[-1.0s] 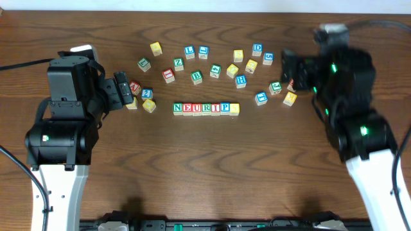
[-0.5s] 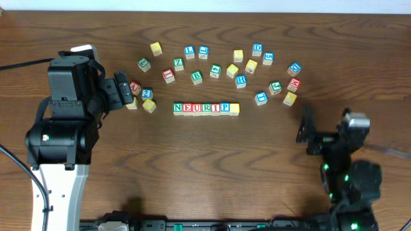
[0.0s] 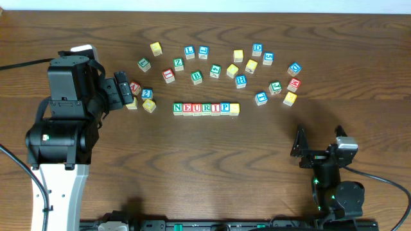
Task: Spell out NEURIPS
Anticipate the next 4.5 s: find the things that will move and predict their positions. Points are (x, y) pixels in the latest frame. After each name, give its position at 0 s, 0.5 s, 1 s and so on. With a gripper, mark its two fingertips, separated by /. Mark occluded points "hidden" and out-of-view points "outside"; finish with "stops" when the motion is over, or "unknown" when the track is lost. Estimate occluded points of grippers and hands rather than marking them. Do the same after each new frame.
robot's left gripper: (83, 86)/(122, 77) (83, 86)/(122, 77) (83, 86)/(122, 77) (83, 86)/(122, 77) (74, 86)/(115, 76) (86, 114)/(123, 107) (93, 132)/(127, 125) (96, 135)/(129, 128) stops

